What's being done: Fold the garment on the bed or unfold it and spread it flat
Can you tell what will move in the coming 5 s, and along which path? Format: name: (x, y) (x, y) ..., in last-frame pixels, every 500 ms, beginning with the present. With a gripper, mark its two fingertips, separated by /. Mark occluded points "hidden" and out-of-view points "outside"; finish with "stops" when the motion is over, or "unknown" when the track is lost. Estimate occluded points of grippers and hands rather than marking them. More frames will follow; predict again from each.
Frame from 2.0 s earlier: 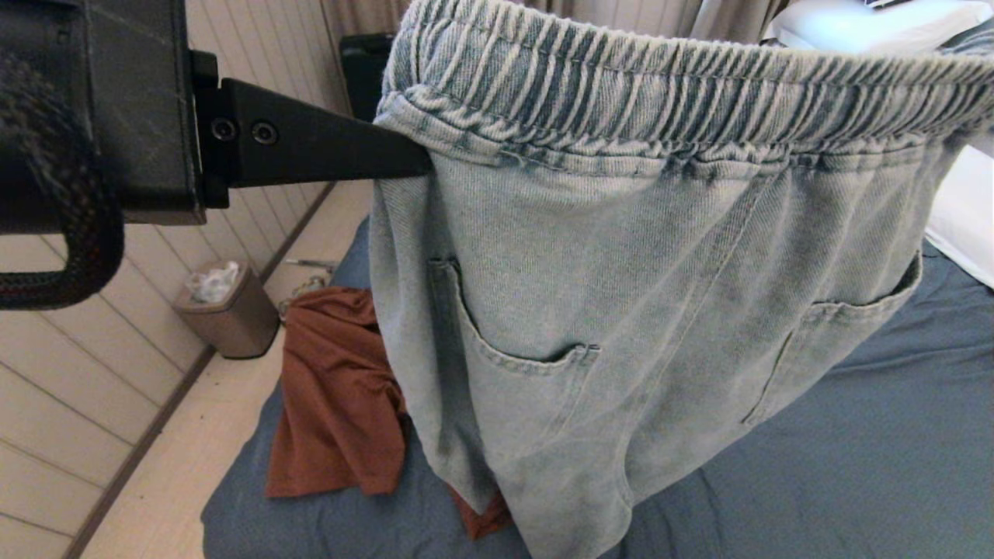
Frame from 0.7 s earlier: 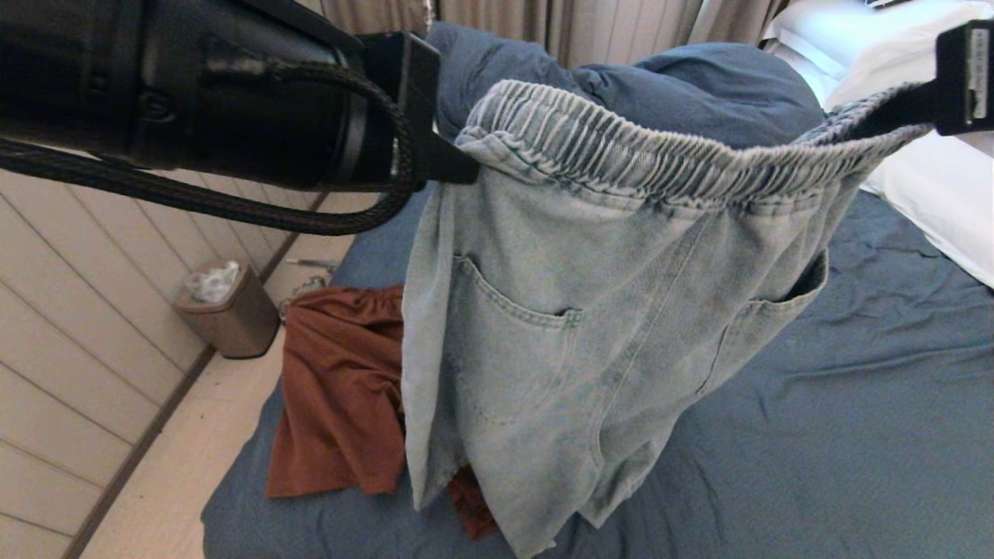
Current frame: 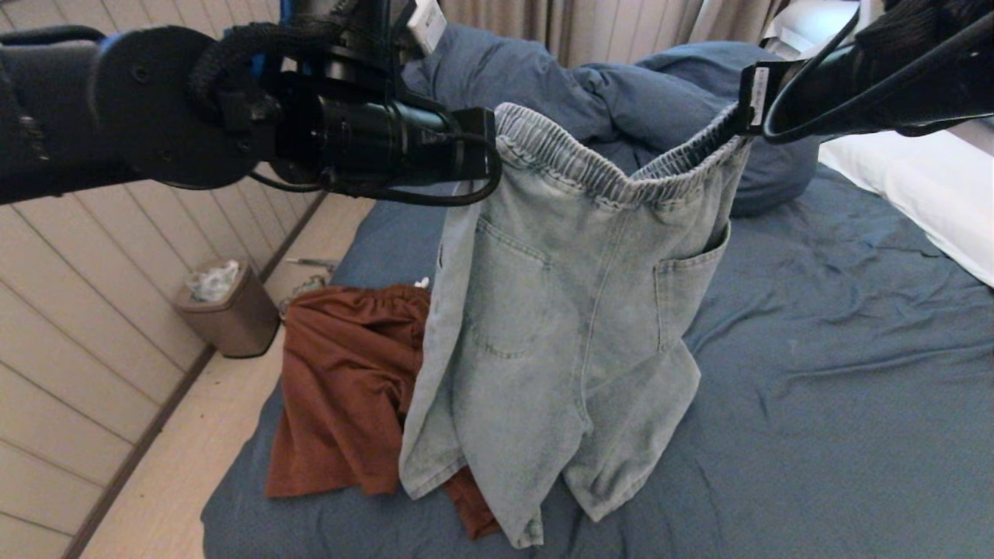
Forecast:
light blue denim shorts: (568, 318) (557, 329) (553, 348) (553, 354) (553, 362) (553, 361) (553, 357) (552, 364) (551, 370) stops
robot's left gripper: (483, 154)/(485, 154) (480, 179)/(482, 179) (469, 217)/(471, 217) (457, 230)/(478, 233) (440, 225)/(485, 229) (430, 217)/(486, 221) (428, 218)/(487, 221) (426, 218)/(488, 219) (425, 217)/(487, 218) (418, 230)/(482, 231) (414, 331)/(484, 338)
robot's right gripper: (736, 113)/(741, 113) (690, 148)/(693, 148) (660, 183)/(664, 183) (640, 195)/(667, 194) (637, 189)/(689, 189) (636, 186)/(698, 187) (633, 163)/(691, 183) (623, 172)/(674, 205) (625, 159)/(662, 206) (648, 167)/(694, 210) (678, 258)/(745, 290)

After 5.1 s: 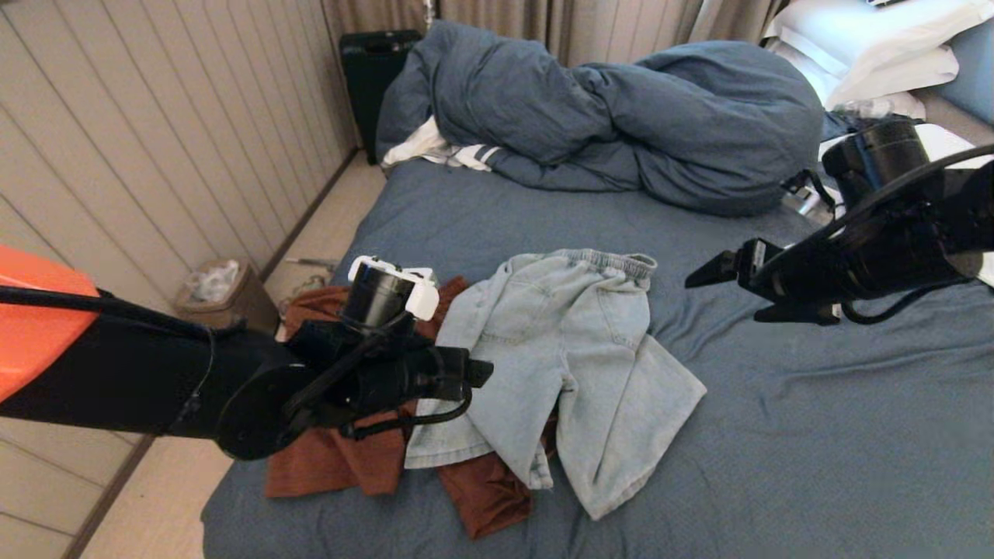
robot's left gripper: (415, 356)/(488, 361) (438, 395)/(478, 398) (502, 415)/(503, 415) (501, 383)/(502, 383) (493, 326)/(494, 326) (466, 323)/(466, 323) (414, 263)/(415, 263) (382, 262)/(383, 262) (405, 348)/(406, 349) (395, 388)/(412, 390) (388, 415)/(435, 418)
robot's right gripper: (684, 282)/(753, 313) (702, 353)/(742, 367) (719, 384)/(721, 384) (714, 395)/(716, 396) (719, 392)/(721, 393) (723, 390)/(725, 391) (721, 395)/(723, 396) (720, 394)/(722, 395) (662, 371)/(664, 372) (660, 405)/(662, 406) (663, 413)/(665, 413)

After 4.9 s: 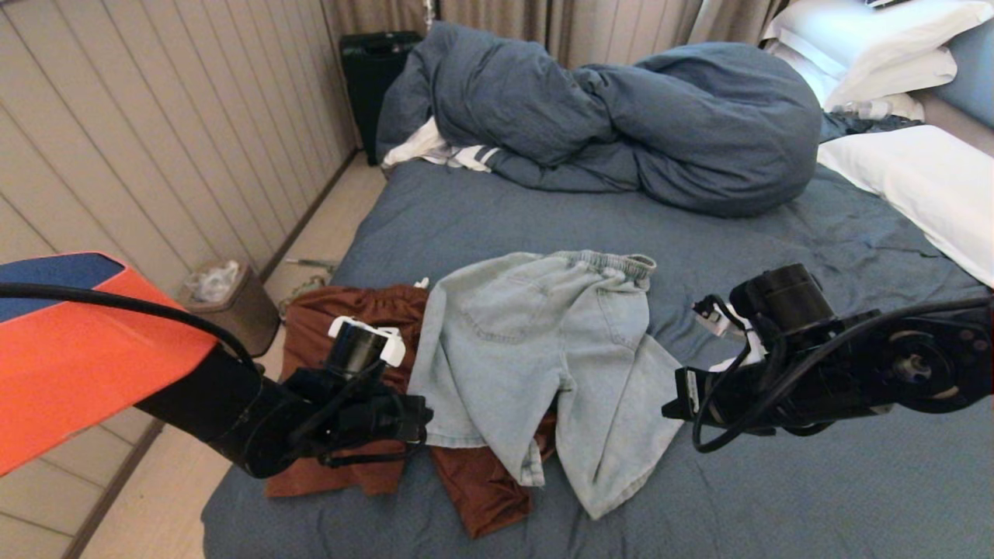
light blue denim shorts: (547, 366) (547, 366) (547, 366) (547, 366) (549, 370) (546, 379) (540, 396) (539, 404) stops
robot's left gripper: (390, 408)/(431, 411) (385, 421)/(439, 424) (392, 421)/(438, 422) (415, 423)/(416, 423) (405, 420)/(406, 420) (376, 445)/(378, 446) (378, 488)/(379, 488) (386, 518)/(388, 519) (383, 526)/(411, 537) (381, 451)/(432, 460) (411, 427)/(412, 427)
robot's right gripper: (663, 412)/(665, 412) (663, 415)/(665, 416) (663, 416)/(665, 417) (663, 415)/(665, 415) (668, 408)/(670, 408) (672, 403)/(674, 404) (674, 400)/(676, 401) (671, 403)/(674, 404) (671, 404)/(673, 405) (673, 402)/(675, 403) (692, 396)/(694, 396)

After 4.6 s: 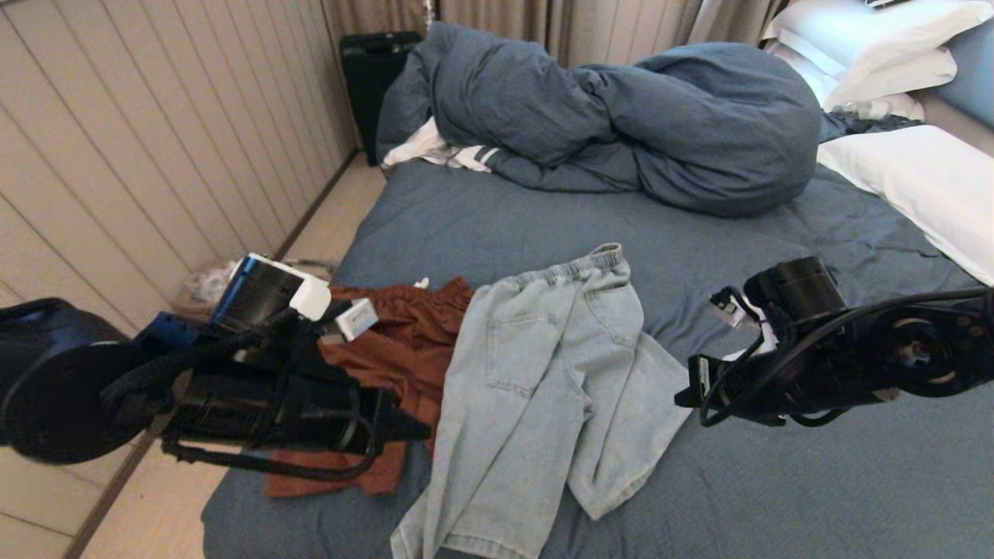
light blue denim shorts: (547, 404) (547, 404) (547, 404) (547, 404) (547, 404) (547, 404) (547, 404) (549, 404) (571, 407) (604, 420) (625, 433)
robot's left gripper: (388, 426)/(429, 431) (409, 428)/(410, 428) (392, 427)/(393, 427) stops
robot's right gripper: (674, 400)/(676, 401) (701, 398)/(703, 398) (716, 401)/(736, 405) (684, 386)/(731, 396) (661, 377)/(716, 390) (664, 381)/(705, 392) (684, 389)/(687, 390) (693, 386)/(696, 386) (768, 411)/(772, 412) (848, 444)/(853, 445) (912, 481)/(918, 482)

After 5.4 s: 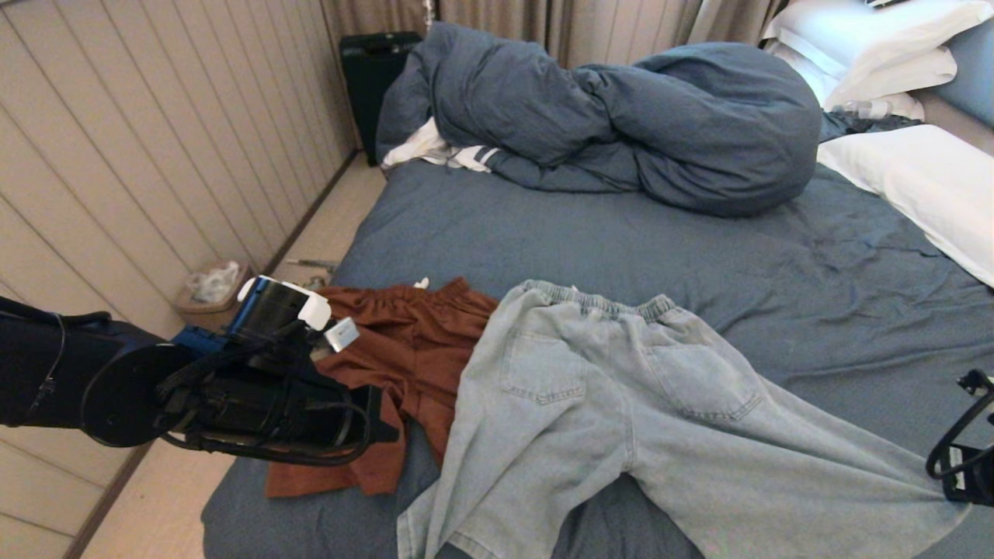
robot's left gripper: (394, 434)/(395, 434) (395, 436)/(396, 435) (395, 437)/(396, 437) (403, 446)/(404, 446) (413, 464)/(414, 464) (415, 471)/(416, 471) (415, 475)/(416, 475) (416, 477)/(417, 477) stops
robot's right gripper: (947, 497)/(952, 499) (935, 508)/(952, 512) (902, 492)/(970, 510) (865, 434)/(884, 437) (752, 485)/(755, 484) (712, 519)/(734, 513) (681, 552)/(732, 532) outside/(721, 535) (677, 553)/(709, 541) outside outside

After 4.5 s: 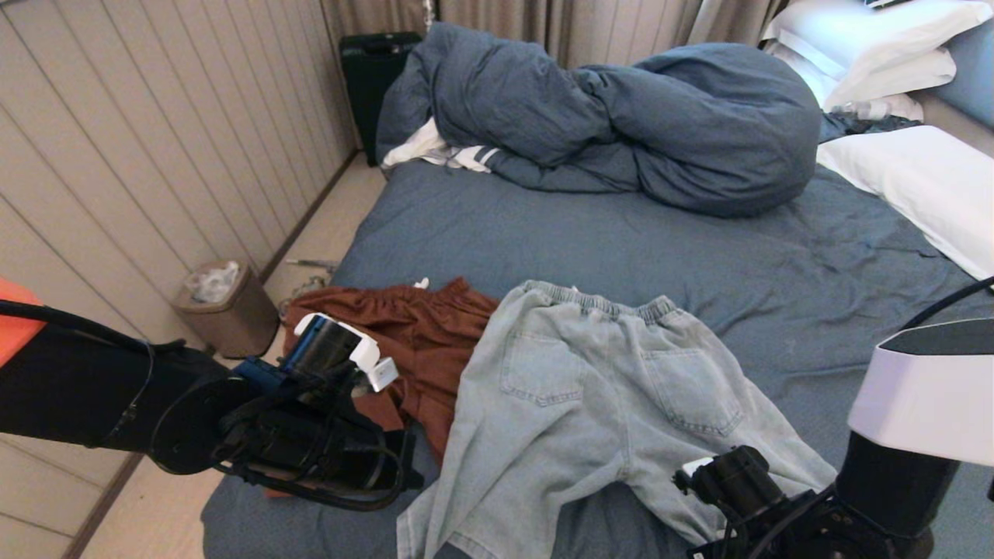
robot's left gripper: (419, 480)/(421, 480) (421, 482)/(423, 482) (423, 483)/(424, 483) (423, 483)/(424, 483) (412, 458)/(413, 458) (317, 393)/(318, 393) (54, 487)/(55, 487) outside outside outside outside
robot's right gripper: outside outside outside outside (670, 516)/(735, 489) (760, 376)/(797, 373) outside outside outside outside outside

